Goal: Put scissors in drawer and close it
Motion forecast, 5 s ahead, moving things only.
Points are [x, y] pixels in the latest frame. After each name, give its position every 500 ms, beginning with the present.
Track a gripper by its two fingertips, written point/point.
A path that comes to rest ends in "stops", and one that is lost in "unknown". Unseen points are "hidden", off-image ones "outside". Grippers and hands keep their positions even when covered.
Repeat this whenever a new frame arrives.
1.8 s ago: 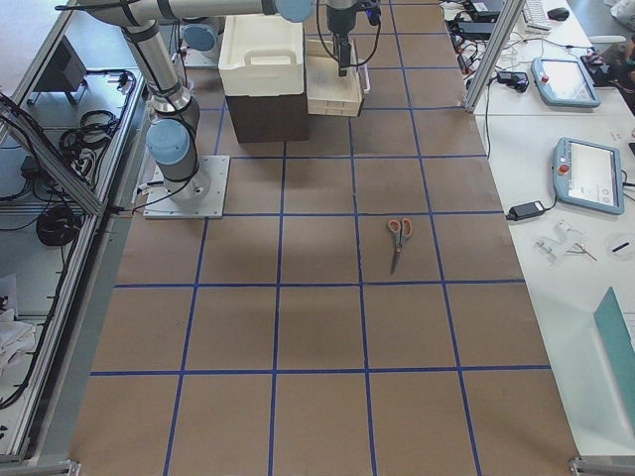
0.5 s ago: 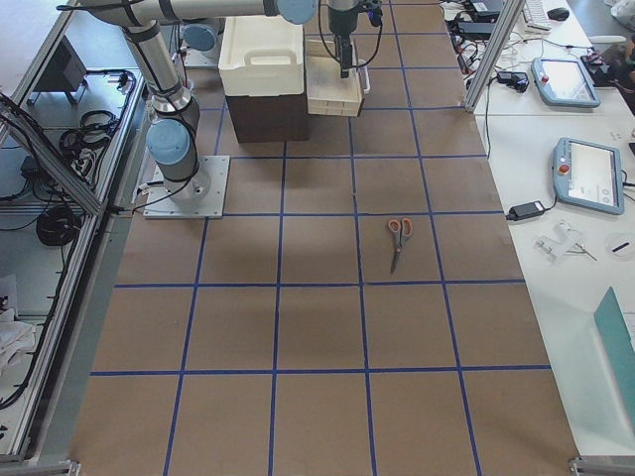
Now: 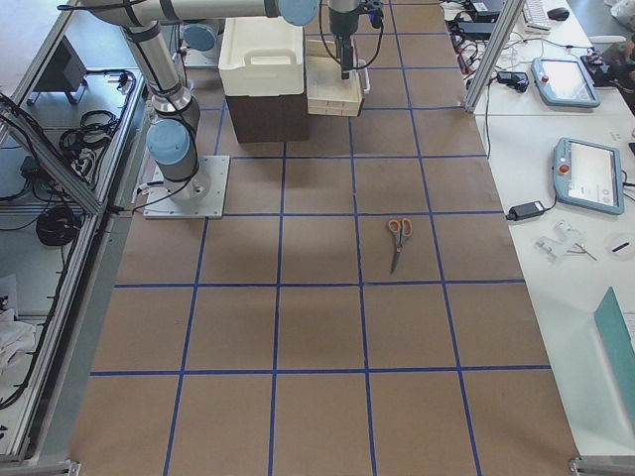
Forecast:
robot's right gripper: [340, 59]/[345, 78] [340, 60]/[345, 79] [340, 63]/[348, 82] [347, 84]/[361, 104] [357, 110]/[381, 125] [363, 149]/[392, 159] [372, 182]/[401, 188] [377, 207]/[406, 212] [378, 226]/[407, 230] [378, 240]/[406, 243] [381, 243]/[408, 246]

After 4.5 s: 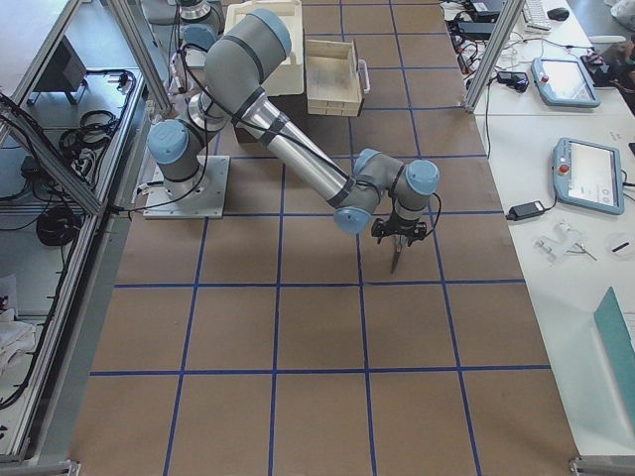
orange-handled scissors: [399, 242] [398, 242] [398, 243] [397, 243] [396, 213] [395, 183] [386, 147] [368, 106] [351, 67] [344, 68] [337, 68]
robot's right gripper: [379, 241]/[407, 244] [381, 243]/[408, 246] [381, 242]/[408, 244] [388, 244]/[401, 245] [391, 235]/[402, 235] [391, 197]/[402, 196] [380, 140]/[391, 140] [361, 93]/[372, 95] [345, 71]/[355, 73] [332, 66]/[341, 69] [327, 69]/[336, 72]

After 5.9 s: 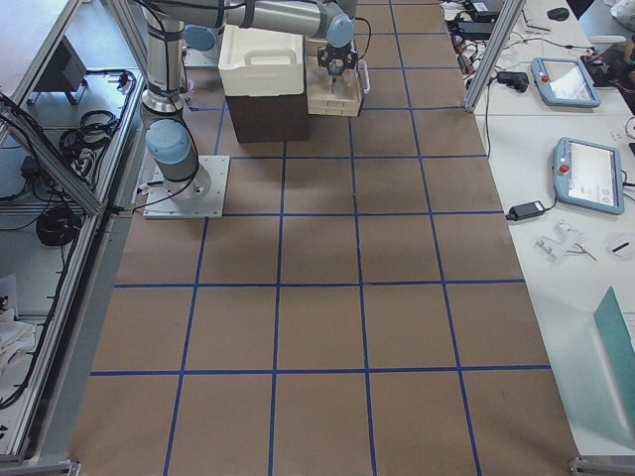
robot's left gripper: outside outside outside outside outside outside/[343, 2] [363, 15]/[366, 28] [381, 45]/[384, 59] [380, 70]/[382, 86] [374, 79]/[375, 95] [368, 80]/[369, 96]
robot's right gripper: [329, 75]/[338, 76] [329, 76]/[340, 77] [327, 63]/[351, 67] [339, 55]/[361, 65] [339, 53]/[356, 67] [342, 56]/[352, 72] [348, 66]/[356, 84] [350, 71]/[357, 89] [348, 69]/[355, 87] [345, 64]/[352, 82] [343, 60]/[349, 78]

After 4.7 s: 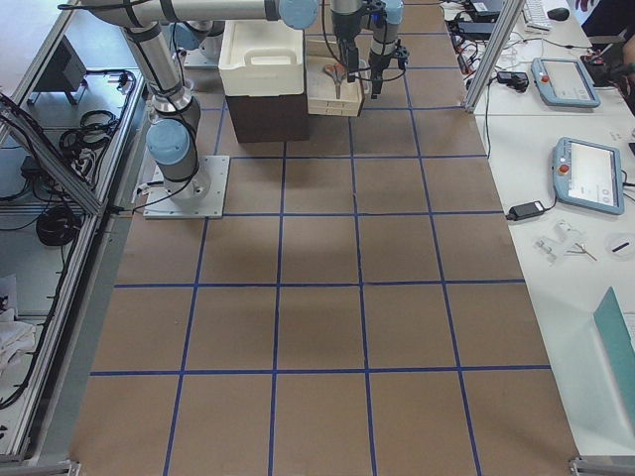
orange-handled scissors: [336, 78] [335, 78] [332, 77] [326, 77] [317, 76] [309, 74] hidden hidden hidden hidden hidden
wooden drawer with white handle: [334, 77] [332, 77] [328, 77] [323, 77] [313, 76] [300, 75] [290, 75] [281, 74] stops
robot's left gripper: [372, 79]/[373, 96] [367, 79]/[368, 95] [364, 75]/[365, 92] [360, 72]/[361, 88] [351, 66]/[351, 82] [337, 62]/[337, 78] [325, 62]/[324, 79] [320, 58]/[318, 75] [349, 51]/[347, 68] [358, 18]/[358, 35] outside/[359, 12]

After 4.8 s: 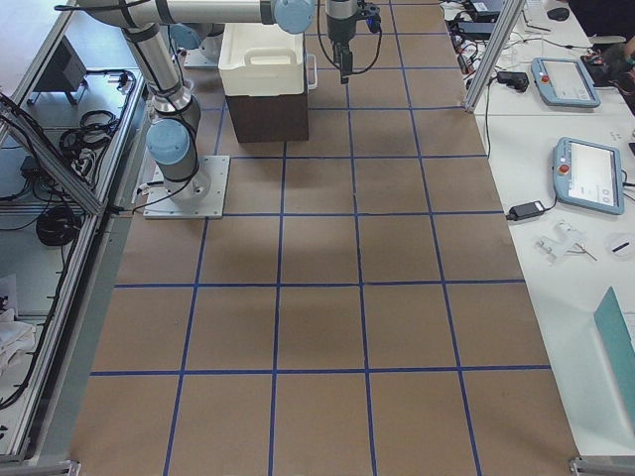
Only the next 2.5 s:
robot's left gripper: [358, 3]/[359, 19] outside outside outside stops

